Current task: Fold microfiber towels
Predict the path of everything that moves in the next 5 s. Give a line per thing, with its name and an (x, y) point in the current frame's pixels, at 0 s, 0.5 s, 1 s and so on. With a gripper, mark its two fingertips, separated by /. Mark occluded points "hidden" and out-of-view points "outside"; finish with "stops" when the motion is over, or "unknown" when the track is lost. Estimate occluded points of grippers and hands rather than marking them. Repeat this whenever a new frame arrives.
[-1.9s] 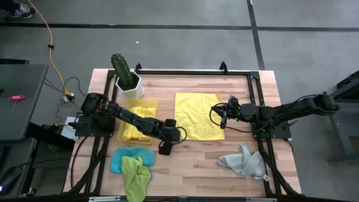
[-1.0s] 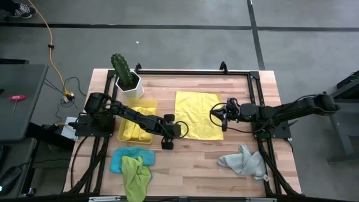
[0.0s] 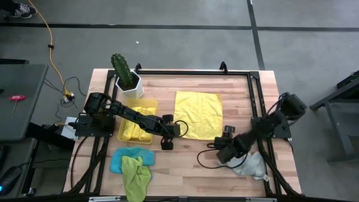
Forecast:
robot's left gripper: (174, 134)/(174, 134) (173, 135)/(173, 135) (173, 135)/(173, 135) (173, 135)/(173, 135) (172, 135)/(172, 135) (172, 135)/(172, 135) (172, 135)/(172, 135) (171, 135)/(171, 135) (169, 141)/(169, 141) (172, 121)/(172, 121) (174, 113)/(174, 113)
robot's right gripper: (220, 145)/(221, 138) (220, 140)/(221, 134) (218, 143)/(219, 138) (220, 141)/(221, 135) (222, 137)/(222, 136) (221, 142)/(222, 137) (218, 142)/(218, 135) (219, 142)/(219, 141) (219, 149)/(219, 149) (220, 131)/(220, 131) (219, 118)/(219, 118)

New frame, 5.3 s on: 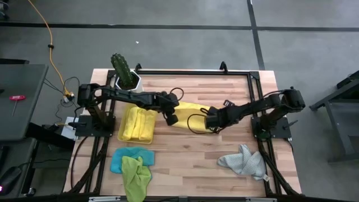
yellow microfiber towel: (194, 117) (195, 117) (195, 116) (196, 116) (196, 116) (196, 116) (196, 117) (195, 120) (194, 125) stops
robot's left gripper: (174, 110)/(174, 110) (174, 108)/(174, 108) (173, 101)/(175, 105) (174, 121)/(173, 127) (174, 121)/(173, 127) (173, 122)/(173, 128) (173, 125)/(172, 127) (171, 131)/(171, 131) (175, 131)/(175, 131) (175, 118)/(175, 118) (174, 115)/(174, 115)
robot's right gripper: (219, 115)/(219, 115) (218, 114)/(218, 114) (219, 112)/(222, 108) (216, 129)/(218, 123) (215, 134)/(217, 127) (215, 136)/(216, 129) (217, 134)/(218, 129) (219, 137)/(219, 137) (219, 138)/(219, 138) (220, 131)/(220, 131) (218, 128)/(218, 128)

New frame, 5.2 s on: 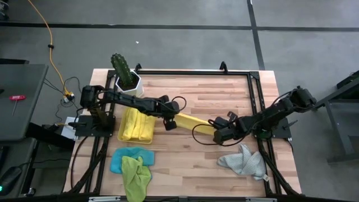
yellow microfiber towel: (194, 123) (194, 123) (194, 122) (194, 122) (194, 122) (194, 122) (194, 122) (195, 122) (202, 120) (204, 119) (206, 118)
robot's left gripper: (173, 113)/(173, 114) (171, 107)/(173, 112) (173, 110)/(174, 116) (176, 107)/(177, 114) (178, 99)/(180, 106) (177, 101)/(180, 108) stops
robot's right gripper: (217, 127)/(218, 126) (219, 127)/(223, 121) (224, 130)/(230, 126) (219, 132)/(225, 130) (213, 128)/(218, 127) (216, 126)/(221, 125) (213, 128)/(218, 127) (215, 128)/(221, 128) (227, 122)/(232, 120) (229, 119)/(233, 118) (237, 117)/(237, 116)

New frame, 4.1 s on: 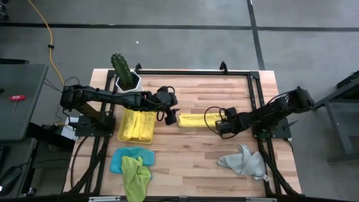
yellow microfiber towel: (203, 120) (205, 119) (207, 117) (208, 116) (205, 115) (202, 115) (200, 114) stops
robot's left gripper: (178, 102)/(180, 109) (177, 102)/(179, 109) (182, 106)/(183, 113) (192, 116)/(192, 116) (192, 115)/(192, 115) (192, 116)/(192, 116) (192, 116)/(192, 116) (192, 115)/(192, 115) (189, 114)/(189, 114) (187, 113)/(187, 113) (193, 112)/(193, 112)
robot's right gripper: (227, 121)/(232, 120) (230, 118)/(233, 118) (236, 116)/(236, 116) (235, 115)/(235, 115) (223, 111)/(223, 111) (207, 114)/(207, 114) (199, 114)/(200, 114) (196, 115)/(200, 113) (200, 113)/(205, 109) (203, 115)/(208, 111) (206, 118)/(211, 114)

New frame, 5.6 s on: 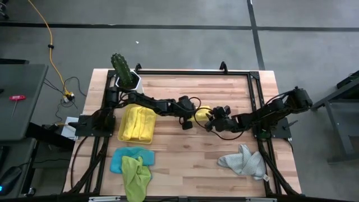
robot's left gripper: (194, 114)/(194, 114) (194, 113)/(194, 114) (193, 113)/(193, 113) (193, 113)/(193, 113) (193, 113)/(193, 113) (193, 113)/(193, 113) (193, 103)/(193, 103) (193, 97)/(194, 98) (197, 103)/(199, 110) (195, 107)/(196, 113) (193, 114)/(194, 122)
robot's right gripper: (206, 114)/(208, 112) (211, 120)/(211, 120) (207, 116)/(207, 116) (207, 118)/(207, 118) (211, 115)/(211, 115) (213, 111)/(213, 111) stops

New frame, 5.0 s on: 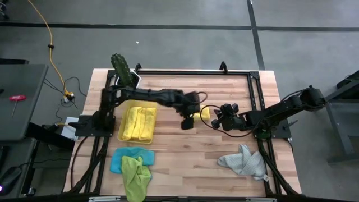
yellow microfiber towel: (197, 113) (196, 113) (196, 113) (195, 114) (187, 113) (169, 113) (156, 116) (151, 116) (146, 117) (143, 116) (143, 116)
robot's left gripper: (193, 114)/(194, 122) (172, 114)/(172, 123) (148, 108)/(147, 118) (146, 110)/(146, 119) (141, 119)/(138, 130) (132, 130)/(127, 142) stops
robot's right gripper: (214, 111)/(214, 111) (212, 109)/(215, 108) (204, 112)/(210, 110) (200, 114)/(206, 113) (195, 114)/(195, 114) (174, 106)/(174, 106) (152, 120)/(152, 120) (144, 125)/(144, 125) (151, 115)/(151, 115) (149, 117)/(149, 117) (146, 109)/(146, 104)

